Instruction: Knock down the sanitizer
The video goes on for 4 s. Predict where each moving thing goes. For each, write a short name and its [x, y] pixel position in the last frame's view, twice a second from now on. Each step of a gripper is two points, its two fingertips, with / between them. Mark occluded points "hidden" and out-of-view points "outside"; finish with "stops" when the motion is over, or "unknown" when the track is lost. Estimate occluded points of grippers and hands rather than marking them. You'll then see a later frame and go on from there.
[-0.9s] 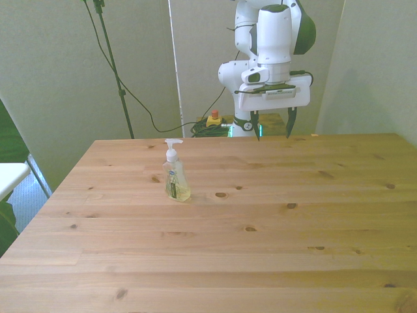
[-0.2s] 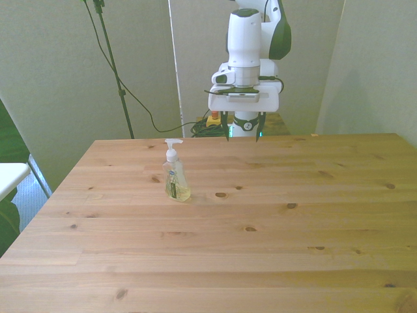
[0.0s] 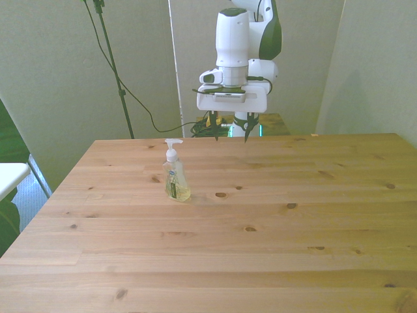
clear sanitizer pump bottle: [176, 176] [176, 176] [176, 176] [176, 176] [176, 176] [167, 201] [158, 226] stops
robot gripper: [217, 141]/[245, 143] [204, 147]/[226, 149] [194, 153]/[210, 156] [187, 161]/[196, 162] [181, 168]/[183, 168] [169, 186]/[170, 186] [156, 204]/[158, 205] [164, 194]/[169, 196] [179, 177]/[196, 179]

